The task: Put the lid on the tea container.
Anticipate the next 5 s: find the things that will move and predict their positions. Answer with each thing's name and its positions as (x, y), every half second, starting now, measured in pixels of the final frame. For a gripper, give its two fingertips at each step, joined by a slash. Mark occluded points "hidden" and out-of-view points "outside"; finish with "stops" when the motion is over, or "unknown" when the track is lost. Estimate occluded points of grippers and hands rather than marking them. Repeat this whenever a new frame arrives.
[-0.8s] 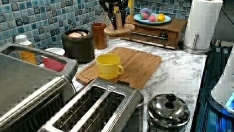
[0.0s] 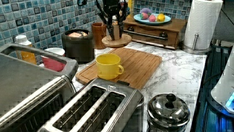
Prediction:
wooden lid with handle: (117, 39) (115, 41) (107, 33) (99, 22) (88, 10) (76, 9) (77, 24) (77, 29) stops
black robot gripper: (113, 40)/(120, 37) (111, 42)/(119, 40) (104, 33)/(112, 31) (95, 21)/(103, 20) (84, 9)/(92, 8) (73, 9)/(80, 9) (73, 24)/(80, 23) (73, 29)/(80, 28) (73, 29)/(82, 27) (73, 28)/(83, 26) (71, 27)/(84, 24)

